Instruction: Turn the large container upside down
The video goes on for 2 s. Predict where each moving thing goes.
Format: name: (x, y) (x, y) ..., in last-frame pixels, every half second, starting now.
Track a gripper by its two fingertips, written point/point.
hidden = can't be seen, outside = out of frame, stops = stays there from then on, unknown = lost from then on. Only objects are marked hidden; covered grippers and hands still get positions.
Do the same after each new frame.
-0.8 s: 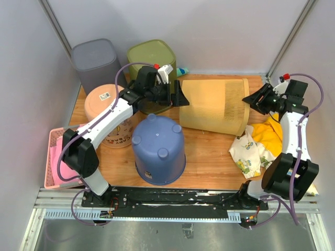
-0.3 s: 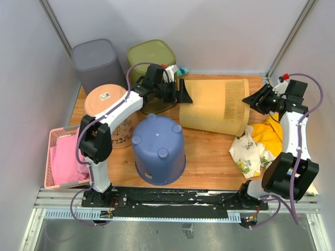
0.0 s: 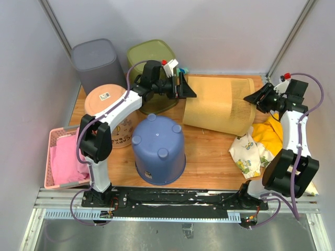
large yellow slotted bin: (220, 105) (215, 97) stops
robot's left gripper: (187, 97)/(196, 95) (200, 76)/(206, 75) (223, 87)/(227, 87) (219, 85)/(226, 86) (168, 85)/(184, 93)
robot's right gripper: (245, 99)/(249, 103) (247, 96)/(251, 101) (240, 106)/(245, 115) (260, 98)/(269, 108) (286, 84)/(300, 94)

